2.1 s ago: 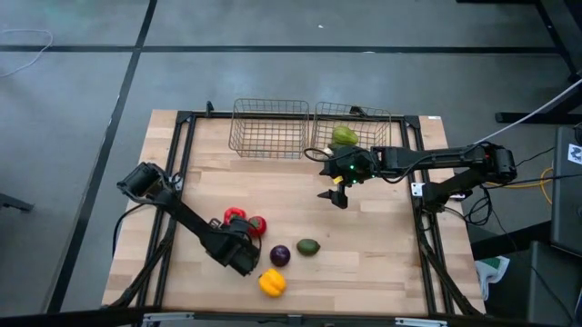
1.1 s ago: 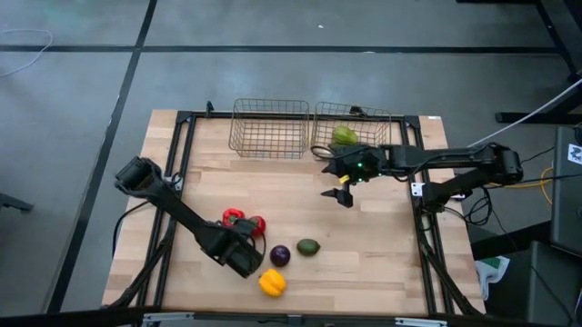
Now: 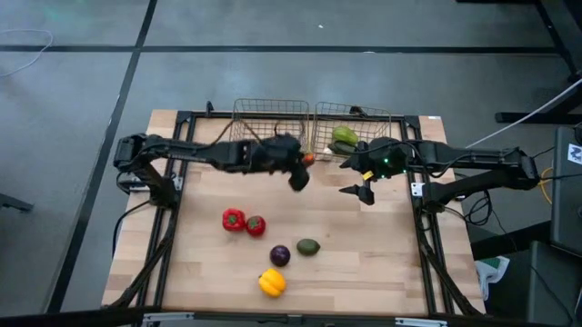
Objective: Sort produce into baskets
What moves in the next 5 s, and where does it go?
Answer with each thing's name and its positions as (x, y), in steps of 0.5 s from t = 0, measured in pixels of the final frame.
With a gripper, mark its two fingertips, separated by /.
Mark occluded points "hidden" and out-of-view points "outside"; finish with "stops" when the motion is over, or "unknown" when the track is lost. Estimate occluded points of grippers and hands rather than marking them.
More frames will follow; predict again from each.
small orange-red vegetable: (306, 159) (319, 132) (317, 138) (317, 137) hidden hidden (318, 156) stops
robot's left gripper: (309, 156)/(313, 162) (321, 129)/(326, 134) (318, 136)/(323, 140) (319, 135)/(323, 139) (317, 134)/(324, 141) (318, 132)/(325, 141) (292, 153)/(296, 164) (263, 192)/(264, 205) (241, 211)/(244, 225) (229, 214)/(231, 228) (233, 213)/(236, 226)
robot's right gripper: (340, 190)/(340, 169) (339, 190)/(340, 168) (339, 189)/(340, 167) (339, 188)/(340, 166) (339, 188)/(340, 166) (339, 188)/(340, 166) (335, 190)/(337, 169) (317, 195)/(317, 174) (316, 199)/(315, 178) stops

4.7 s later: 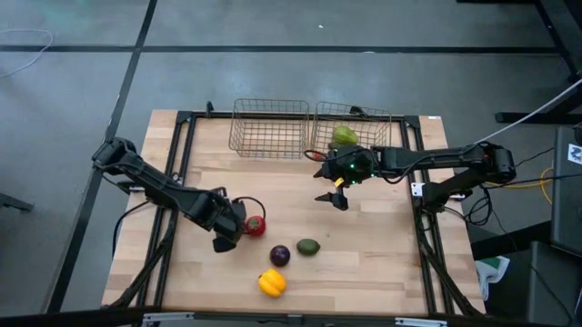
red bell pepper: hidden hidden hidden hidden (242, 219) (262, 208) (306, 166) (329, 131) (325, 140) (332, 129) (332, 129)
robot's left gripper: (230, 214)/(232, 228) (234, 213)/(236, 226) (234, 213)/(235, 226) (234, 218)/(235, 222) (238, 220)/(238, 222) (259, 205)/(259, 206) (300, 164)/(301, 165) (323, 130)/(324, 132) (322, 131)/(325, 135) (322, 131)/(326, 138) (321, 141)/(325, 149)
robot's right gripper: (315, 199)/(314, 178) (315, 199)/(314, 178) (315, 199)/(314, 178) (315, 199)/(314, 178) (316, 199)/(315, 178) (329, 197)/(327, 175) (341, 198)/(339, 176) (343, 190)/(343, 168) stops

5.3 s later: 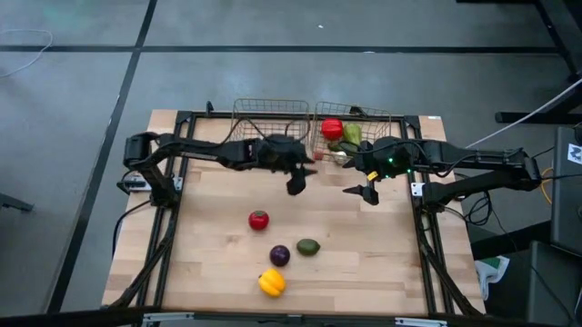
dark green avocado: (308, 247) (308, 247) (308, 247) (308, 247) (308, 247) (308, 247) (308, 247) (308, 246) (302, 246) (290, 205) (277, 153)
robot's left gripper: (315, 164)/(317, 172) (304, 205)/(304, 214) (295, 214)/(294, 223) (292, 214)/(291, 223) (290, 214)/(289, 223) (277, 216)/(275, 226) (270, 216)/(269, 226) (270, 215)/(269, 225) (263, 210)/(261, 220) (245, 188)/(244, 199) (236, 181)/(235, 192)
robot's right gripper: (343, 191)/(343, 169) (339, 202)/(337, 181) (332, 231)/(327, 211) (333, 258)/(324, 237) (319, 251)/(316, 230) (306, 254)/(307, 234) (307, 259)/(308, 238) (306, 254)/(308, 234) (302, 252)/(303, 241) (278, 230)/(277, 216) (270, 160)/(274, 147)

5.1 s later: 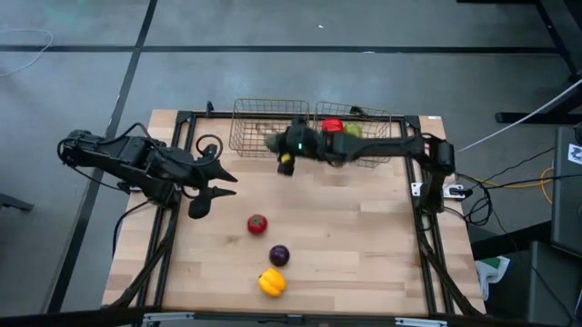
dark green avocado: (275, 143) (281, 129) (281, 122) (274, 125) stops
robot's left gripper: (236, 181)/(235, 192) (237, 178)/(236, 189) (237, 177)/(237, 188) (232, 183)/(233, 193) (235, 197)/(236, 207) (242, 215)/(242, 226) (242, 227)/(242, 237) (241, 226)/(243, 235) (244, 225)/(246, 234) (249, 221)/(251, 230) (249, 221)/(250, 230)
robot's right gripper: (273, 150)/(277, 137) (281, 128)/(288, 117) (280, 127)/(291, 114) (274, 144)/(281, 129) (277, 184)/(279, 169) (280, 211)/(280, 196) (276, 229)/(274, 214) (274, 230)/(273, 215) (272, 228)/(271, 219) (267, 226)/(267, 218) (265, 226)/(265, 218)

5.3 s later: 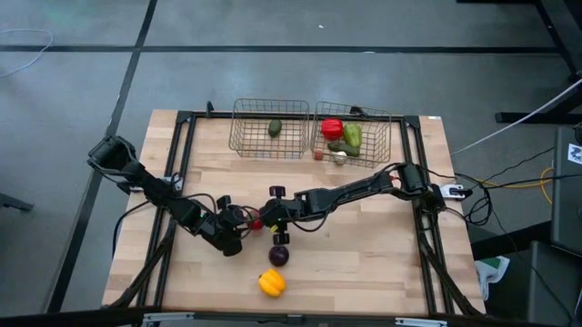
red tomato: (256, 221) (257, 215) (259, 209) (260, 198) (261, 186) (261, 168) (262, 150) (260, 136) (257, 130) (253, 128) (253, 127)
robot's left gripper: (249, 219)/(251, 228) (252, 213)/(255, 222) (252, 207)/(255, 217) (252, 201)/(254, 210) (252, 186)/(256, 195) (252, 169)/(256, 177) (253, 148)/(258, 157) (249, 133)/(255, 141) (246, 129)/(252, 136) (254, 139)/(259, 147) (266, 174)/(267, 183)
robot's right gripper: (264, 223)/(264, 214) (269, 218)/(269, 209) (269, 213)/(269, 204) (269, 207)/(270, 198) (270, 191)/(271, 183) (271, 175)/(272, 166) (272, 157)/(274, 149) (272, 142)/(275, 134) (274, 138)/(277, 130) (278, 141)/(280, 133) (287, 170)/(288, 161)

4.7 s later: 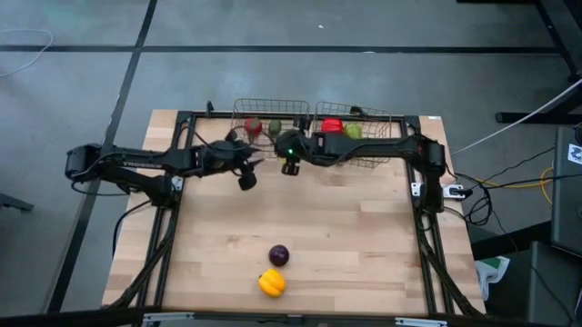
robot's left gripper: (260, 151)/(264, 159) (266, 190)/(266, 200) (261, 219)/(260, 229) (260, 233)/(258, 243) (263, 246)/(261, 255) (265, 252)/(263, 261) stops
robot's right gripper: (283, 147)/(285, 138) (289, 189)/(288, 180) (290, 220)/(289, 211) (290, 236)/(288, 226) (289, 255)/(287, 244) (292, 259)/(289, 246) (285, 262)/(282, 249) (284, 262)/(281, 249) (280, 260)/(279, 247) (279, 259)/(278, 246) (274, 259)/(275, 246)

